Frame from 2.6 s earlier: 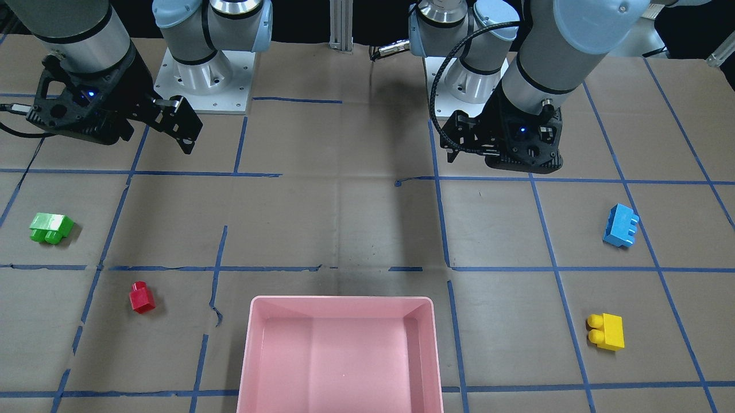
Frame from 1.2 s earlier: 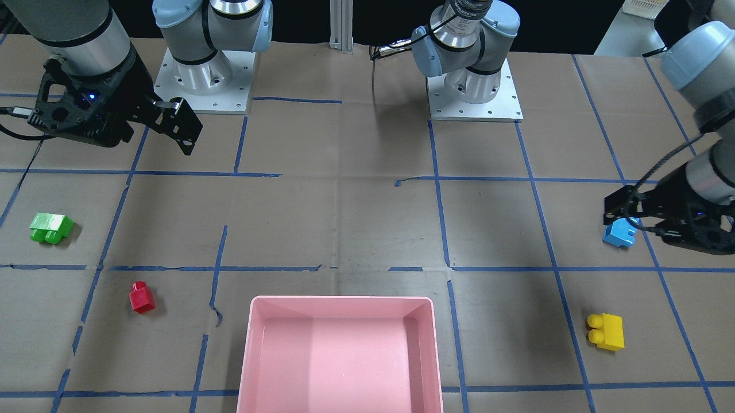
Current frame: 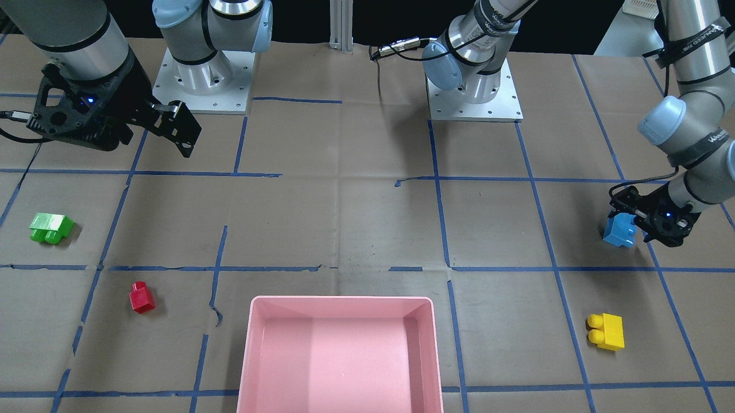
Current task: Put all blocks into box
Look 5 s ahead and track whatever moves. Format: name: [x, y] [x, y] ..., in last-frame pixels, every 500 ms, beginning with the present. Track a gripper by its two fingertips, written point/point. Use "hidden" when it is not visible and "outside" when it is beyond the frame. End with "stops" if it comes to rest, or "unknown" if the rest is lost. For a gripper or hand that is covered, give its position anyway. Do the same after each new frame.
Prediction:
blue block: [620, 229] [624, 233] [612, 245] [565, 277] [501, 314] [386, 361] [373, 364] stops
green block: [52, 228] [52, 228] [52, 228] [52, 228] [52, 228] [52, 228] [52, 228] [52, 228] [41, 227] [29, 226] [27, 250]
robot's left gripper: [642, 239]/[610, 217] [631, 242]/[605, 224] [638, 245]/[614, 231] [617, 271]/[586, 260] [514, 317]/[479, 311] [408, 368]/[373, 356] [458, 373]/[406, 357] [582, 349]/[532, 332] [651, 328]/[605, 314] [632, 336]/[590, 321] [620, 340]/[587, 329]
robot's right gripper: [189, 154]/[134, 142] [187, 158]/[130, 148] [116, 170]/[56, 166] outside outside [40, 245]/outside [66, 242]/[24, 241] [65, 237]/[26, 236] [62, 233]/[33, 231] [49, 234]/[18, 232] outside

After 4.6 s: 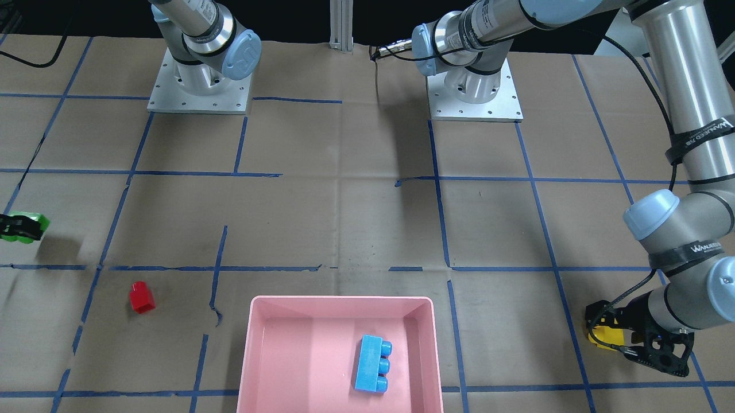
green block: [26, 226] [28, 256] [57, 287] [153, 322] [248, 358] [289, 373] stops
yellow block: [606, 334] [609, 337] [592, 338] [529, 337] [465, 337] [428, 339] [412, 344] [404, 346] stops
red block: [141, 297] [141, 297] [141, 297] hidden hidden hidden [141, 297] [142, 298] [142, 300] [144, 309] [147, 328]
robot's left gripper: [629, 338]/[588, 324] [619, 339]/[588, 329] [613, 339]/[583, 330] [554, 342]/[520, 335] [482, 334]/[449, 331] [417, 337]/[384, 332] [433, 323]/[384, 315] [482, 253]/[429, 249] [511, 205]/[457, 204] [520, 191]/[463, 188] [523, 185]/[466, 181]
robot's right gripper: [38, 235]/[6, 233] outside [115, 294]/[65, 298] [286, 339]/[244, 341] [308, 355]/[250, 358] [201, 359]/[137, 361] [106, 338]/[46, 348] [140, 298]/[92, 309] [163, 290]/[122, 301] [151, 293]/[128, 298] [121, 311]/[102, 315]

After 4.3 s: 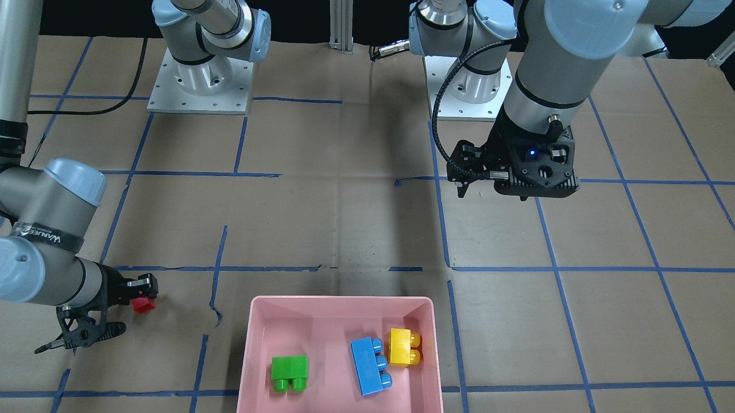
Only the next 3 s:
red block: [142, 301] [145, 319] [148, 338] [189, 355] [329, 371] [345, 382] [348, 390]
robot's left gripper: [516, 197]/[461, 194] [521, 188]/[464, 184] [524, 179]/[466, 176] [524, 174]/[467, 171] stops
robot's right gripper: [157, 292]/[127, 299] [139, 300]/[122, 304] [110, 324]/[89, 327] [207, 345]/[185, 346] [310, 351]/[275, 351] [309, 347]/[254, 348] [218, 286]/[157, 283]

